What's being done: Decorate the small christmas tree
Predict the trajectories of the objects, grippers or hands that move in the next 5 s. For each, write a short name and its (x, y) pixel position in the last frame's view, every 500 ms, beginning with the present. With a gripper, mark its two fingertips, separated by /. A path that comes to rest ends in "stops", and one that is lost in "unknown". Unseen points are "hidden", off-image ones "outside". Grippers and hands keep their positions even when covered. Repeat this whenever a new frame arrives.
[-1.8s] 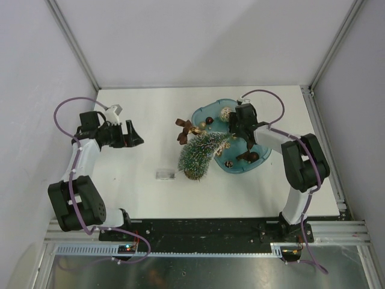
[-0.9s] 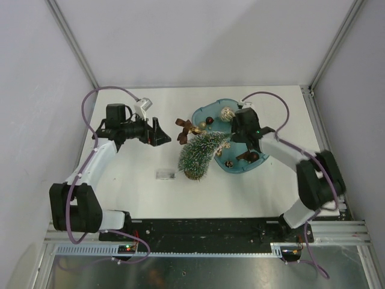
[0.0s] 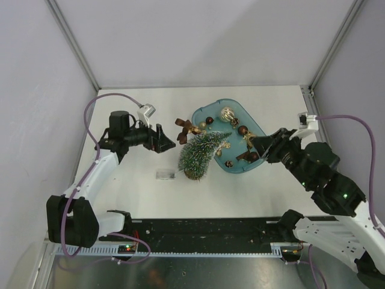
shiny gold ball ornament: (250, 138) (245, 132) (242, 133) (244, 132) (240, 131) (242, 133) (241, 136) (240, 138) (243, 135) (239, 130) (240, 131)
robot's right gripper: (251, 137)/(257, 137) (246, 132)/(251, 132) (243, 132)/(249, 131) (244, 131)/(249, 131) (240, 131)/(245, 130) (242, 132)/(248, 131) (240, 135)/(247, 134) (240, 137)/(246, 136) (242, 134)/(248, 133) (238, 131)/(244, 128) (239, 129)/(245, 126)

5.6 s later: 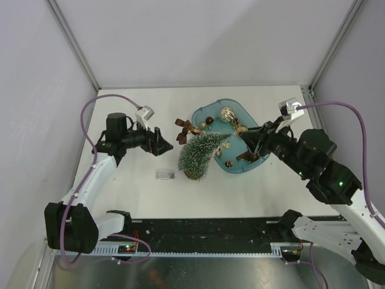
shiny gold ball ornament: (242, 131) (242, 133) (242, 134) (238, 138) (236, 139) (231, 143) (228, 147) stops
robot's left gripper: (161, 138)/(172, 146) (161, 138)/(173, 146) (161, 138)/(173, 146) (161, 140)/(173, 147) (161, 140)/(173, 147) (161, 140)/(173, 147) (161, 140)/(173, 147) (150, 140)/(162, 143) (146, 139)/(158, 141) stops
robot's right gripper: (241, 132)/(247, 129) (242, 133)/(248, 130) (240, 135)/(246, 132) (236, 139)/(242, 135) (235, 140)/(241, 137) (232, 141)/(241, 137) (231, 141)/(242, 135) (237, 141)/(249, 134) (256, 126)/(268, 126) (242, 141)/(250, 142) (234, 144)/(245, 144)

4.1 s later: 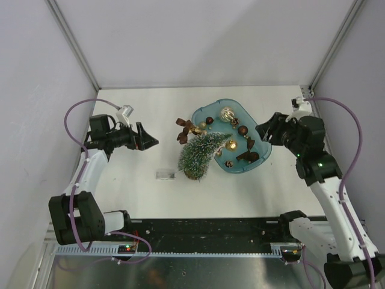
brown ball ornament: (242, 130) hidden hidden hidden hidden hidden (257, 152) (250, 158) (241, 159) (214, 172) (197, 171)
robot's left gripper: (146, 139)/(158, 141) (145, 138)/(157, 141) (145, 139)/(156, 142) (144, 139)/(156, 142) (146, 140)/(157, 143) (153, 142)/(164, 149) (165, 147)/(173, 156) (176, 151)/(181, 158) (179, 152)/(182, 156) (179, 156)/(180, 157) (178, 161)/(180, 164)
robot's right gripper: (257, 127)/(267, 128) (238, 143)/(246, 144) (236, 138)/(247, 139) (238, 132)/(249, 132) (238, 128)/(247, 129) (247, 126)/(258, 127) (254, 158)/(263, 158) (247, 162)/(256, 161) (240, 162)/(247, 157) (213, 179)/(217, 168) (194, 177)/(202, 165)

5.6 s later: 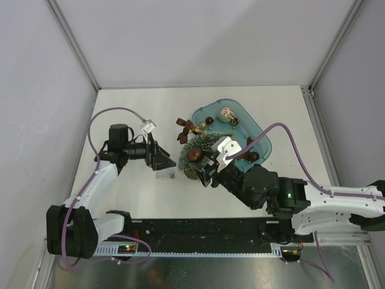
brown ball ornament: (196, 155) (196, 152) (196, 149) (196, 144) (194, 138) (190, 136) (188, 134) (190, 132) (193, 134) stops
robot's left gripper: (170, 155)/(176, 163) (157, 148)/(165, 155) (150, 146)/(160, 151) (149, 146)/(158, 150) stops
robot's right gripper: (191, 161)/(202, 151) (192, 156)/(202, 146) (190, 154)/(201, 144) (195, 150)/(205, 140) (192, 143)/(202, 133) (188, 143)/(198, 133) (185, 142)/(195, 131) (188, 138)/(197, 127) (192, 142)/(200, 131) stops

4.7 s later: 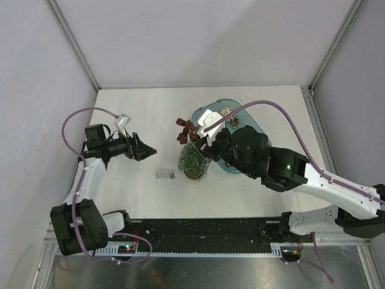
brown ball ornament: (196, 134) (194, 136) (190, 138) (187, 140) (190, 132) (191, 131) (191, 131) (194, 130) (199, 129) (199, 132) (195, 134)
robot's right gripper: (194, 141)/(203, 129) (192, 142)/(201, 131) (188, 143)/(197, 132) (186, 145)/(194, 133) (189, 138)/(197, 128) (189, 138)/(197, 127) (188, 139)/(197, 128) (194, 135)/(202, 124) (196, 134)/(205, 124) (198, 138)/(207, 127) (193, 140)/(201, 130)

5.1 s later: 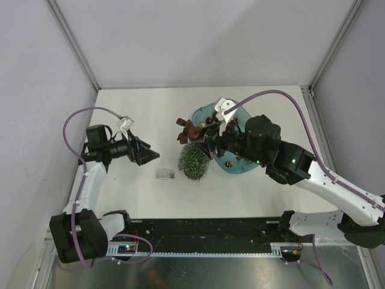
brown ball ornament: (195, 134) (202, 132) (206, 131) (204, 131) (204, 130) (202, 130) (201, 130) (202, 130) (164, 156) (135, 117) (133, 105)
robot's right gripper: (194, 140)/(202, 129) (206, 136)/(215, 126) (202, 138)/(211, 128) (203, 137)/(212, 127) (203, 136)/(212, 126) (199, 137)/(207, 127) (200, 136)/(208, 126) (202, 135)/(213, 124) (202, 136)/(214, 122) (202, 135)/(214, 121) (227, 100)/(247, 88)

